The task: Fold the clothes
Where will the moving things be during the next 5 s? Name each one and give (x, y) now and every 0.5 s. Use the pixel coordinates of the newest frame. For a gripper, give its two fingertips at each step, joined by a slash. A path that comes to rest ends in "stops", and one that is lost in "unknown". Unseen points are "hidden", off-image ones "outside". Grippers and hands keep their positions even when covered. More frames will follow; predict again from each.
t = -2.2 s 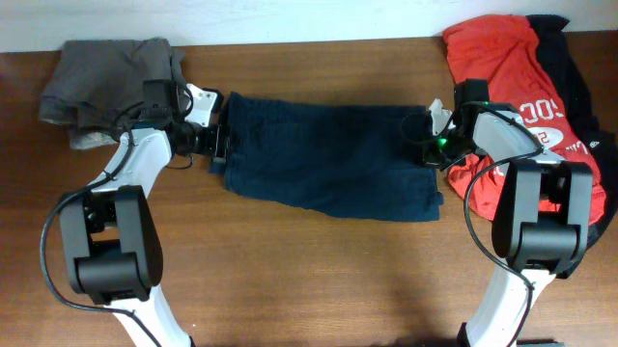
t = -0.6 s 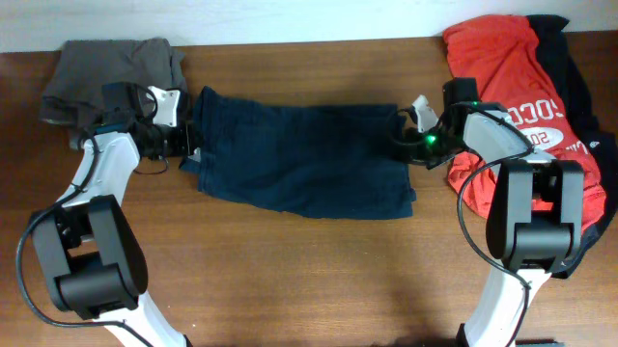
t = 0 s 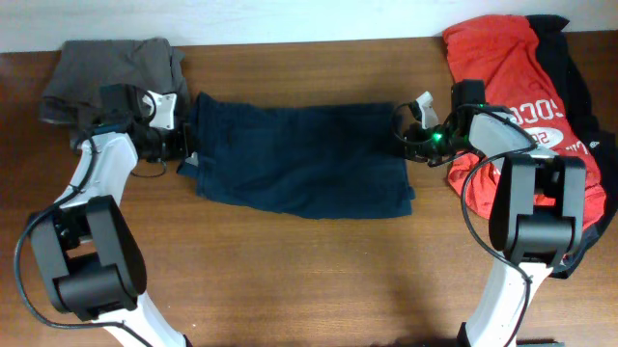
navy blue shorts: (299, 157) (290, 156) (291, 155) (298, 156) (313, 154) (326, 151) (342, 150) (346, 151) (341, 154) stops
robot's left gripper: (196, 140)/(196, 140) (187, 135)/(187, 135) (187, 135)/(187, 135) (205, 124)/(205, 124) (276, 114)/(276, 114) (323, 106)/(323, 106) (367, 121)/(367, 121) (366, 108)/(407, 127) (320, 59)/(368, 73) (217, 64)/(265, 64) (212, 68)/(259, 68)
robot's right gripper: (389, 150)/(389, 150) (388, 155)/(388, 155) (383, 156)/(384, 156) (382, 155)/(382, 155) (381, 154)/(381, 154) (381, 154)/(381, 154) (381, 154)/(381, 154) (381, 154)/(381, 154) (392, 157)/(403, 164) (373, 135)/(391, 139) (331, 142)/(350, 140)

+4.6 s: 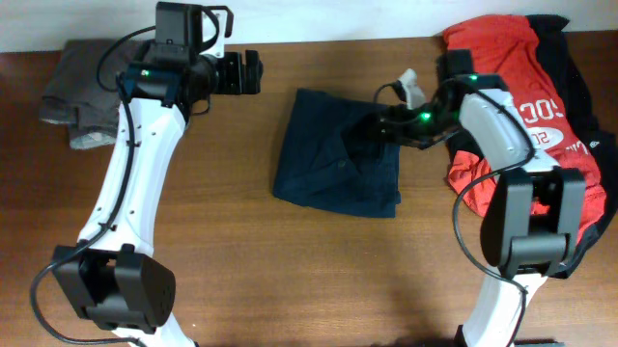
navy blue shorts: (340, 154) (340, 154) (340, 154) (340, 154) (342, 153) (380, 148) (383, 149) (385, 149) (385, 149) (379, 149) (338, 146)
robot's left gripper: (212, 66)/(259, 66) (212, 68)/(260, 68) (212, 66)/(260, 66) (212, 63)/(260, 64) (212, 65)/(260, 65) (212, 65)/(260, 66) (224, 66)/(271, 72) (296, 104)/(333, 121) (352, 119)/(366, 132) (346, 148)/(352, 158) (275, 112)/(288, 130)
robot's right gripper: (363, 135)/(381, 138) (330, 142)/(349, 140) (334, 119)/(353, 118) (331, 129)/(353, 128) (354, 137)/(354, 137) (392, 154)/(392, 154) (389, 143)/(419, 146) (412, 93)/(453, 101) (484, 95)/(498, 101) stops

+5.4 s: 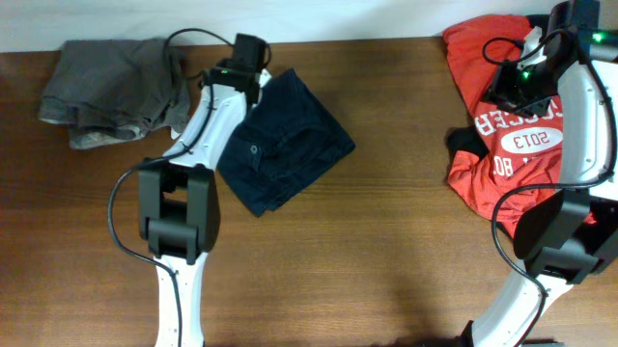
navy blue shorts: (275, 141) (275, 141) (275, 141) (275, 141) (275, 140) (265, 132) (244, 99) (190, 50) (142, 24) (114, 13) (99, 6)
robot's left gripper: (213, 83)/(234, 105) (301, 117)/(318, 149) (301, 133)/(317, 164) (292, 150)/(308, 179) (289, 155)/(304, 181) (285, 155)/(285, 156) (258, 95)/(259, 97) (202, 9)/(203, 11) outside outside outside
robot's right gripper: (481, 98)/(496, 105) (479, 97)/(497, 105) (478, 98)/(497, 107) (477, 98)/(498, 107) (477, 97)/(498, 107) (477, 97)/(498, 106) (477, 97)/(498, 106) (477, 97)/(498, 106) (477, 101)/(497, 111) (476, 104)/(496, 113) (475, 110)/(495, 120)

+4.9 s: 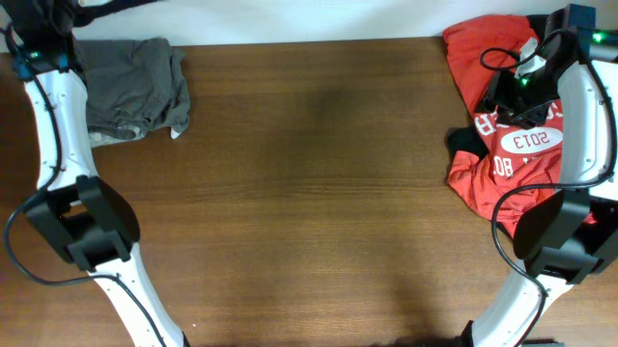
navy blue shorts: (99, 4) (101, 13) (113, 42) (126, 70) (124, 74) (124, 75) (123, 80) stops
robot's left gripper: outside outside (85, 27)/(87, 28) (100, 68)/(128, 104) (136, 53)/(162, 95) outside/(143, 6) (97, 72)/(139, 63) (99, 86)/(139, 75) (91, 88)/(133, 80) (72, 20)/(131, 15) (106, 16)/(165, 15)
robot's right gripper: (475, 109)/(496, 119) (475, 112)/(495, 122) (477, 112)/(498, 122) (476, 113)/(501, 124) (474, 112)/(499, 123) (458, 113)/(483, 122) (456, 113)/(481, 123) (456, 113)/(481, 123) (456, 101)/(490, 113) (506, 48)/(562, 60) (521, 37)/(582, 47)

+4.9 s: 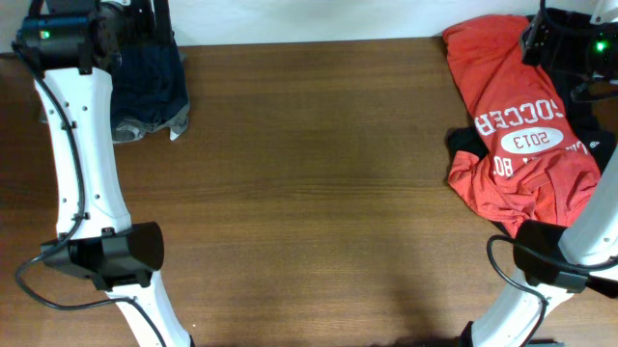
robot's left gripper: (106, 16)/(165, 15) (106, 16)/(165, 15) (106, 16)/(165, 15) (107, 16)/(166, 16) (107, 17)/(166, 16) (107, 17)/(166, 16) (108, 16)/(166, 16) (107, 16)/(166, 16) (91, 16)/(157, 16) (82, 93)/(160, 96) (159, 186)/(216, 196)
robot's right gripper: (521, 37)/(582, 47) (521, 37)/(582, 47) (542, 36)/(613, 43) (503, 95)/(578, 88) (442, 190)/(497, 180) (428, 214)/(479, 203) stops

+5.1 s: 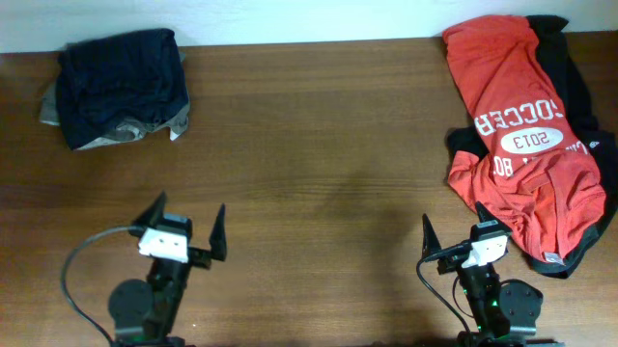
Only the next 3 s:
robot's left gripper: (166, 195)/(221, 205) (177, 217)/(228, 225) stops

